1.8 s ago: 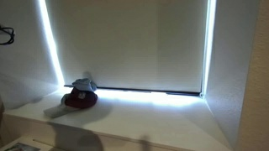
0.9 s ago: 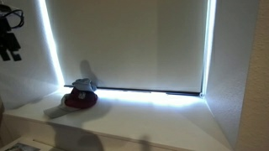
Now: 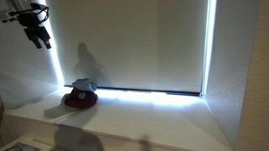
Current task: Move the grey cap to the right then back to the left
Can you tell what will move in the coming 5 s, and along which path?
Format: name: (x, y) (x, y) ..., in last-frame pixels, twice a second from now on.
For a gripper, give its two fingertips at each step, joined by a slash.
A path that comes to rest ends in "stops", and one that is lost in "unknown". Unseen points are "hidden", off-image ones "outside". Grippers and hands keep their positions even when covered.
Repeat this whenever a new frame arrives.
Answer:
gripper: (50, 48)/(41, 48) (61, 69)/(53, 70) (62, 70)/(55, 71) (75, 76)/(67, 77) (76, 79)/(68, 80) (80, 74)/(73, 75) (79, 77)/(71, 79) (77, 86)/(67, 89) (80, 78)/(72, 80) (80, 77)/(72, 79) (78, 79)/(70, 80)

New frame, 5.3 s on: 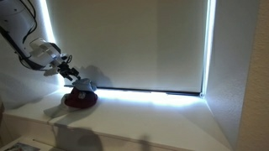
grey baseball cap: (85, 86) (85, 86) (85, 86) (88, 80) (92, 74) (102, 79) (113, 83) (123, 86) (114, 70) (124, 73) (134, 83)
gripper: (79, 79)/(72, 80) (80, 79)/(73, 81) (82, 83)/(79, 84) (83, 80)/(83, 80) (88, 65)/(88, 65) (95, 70)/(95, 70) (116, 91)/(117, 90) (114, 71)/(115, 71) (107, 58)/(108, 58) (122, 60)/(122, 59) (127, 65)/(128, 65)

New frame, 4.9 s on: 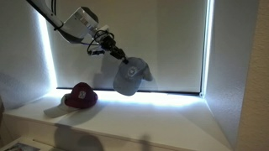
grey baseball cap: (132, 75) (139, 102) stops
gripper: (128, 63)/(128, 62) (121, 74)/(125, 73) (120, 74)/(124, 73) (134, 80)/(133, 76) (134, 84)/(133, 80) (136, 89)/(129, 85) (135, 91)/(128, 88) (144, 90)/(140, 86) (150, 93)/(146, 89) stops

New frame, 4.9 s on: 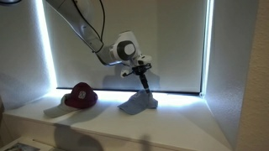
grey baseball cap: (139, 102) (139, 102) (139, 102) (139, 102) (140, 101) (141, 83) (121, 72) (109, 68) (104, 75) (97, 74) (85, 72)
gripper: (149, 92)/(147, 86) (141, 90)/(139, 86) (141, 94)/(139, 91) (142, 98)/(140, 94) (143, 97)/(142, 96) (141, 78)/(140, 77) (122, 56)/(121, 57) (99, 67)/(98, 67) (94, 75)/(93, 76) (97, 68)/(96, 68) (77, 65)/(77, 65)

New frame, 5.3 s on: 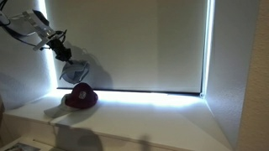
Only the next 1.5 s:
grey baseball cap: (75, 72) (86, 89) (89, 93) (89, 93)
gripper: (73, 64)/(72, 64) (95, 76)/(91, 78) (108, 84)/(100, 86) (111, 72)/(106, 73)

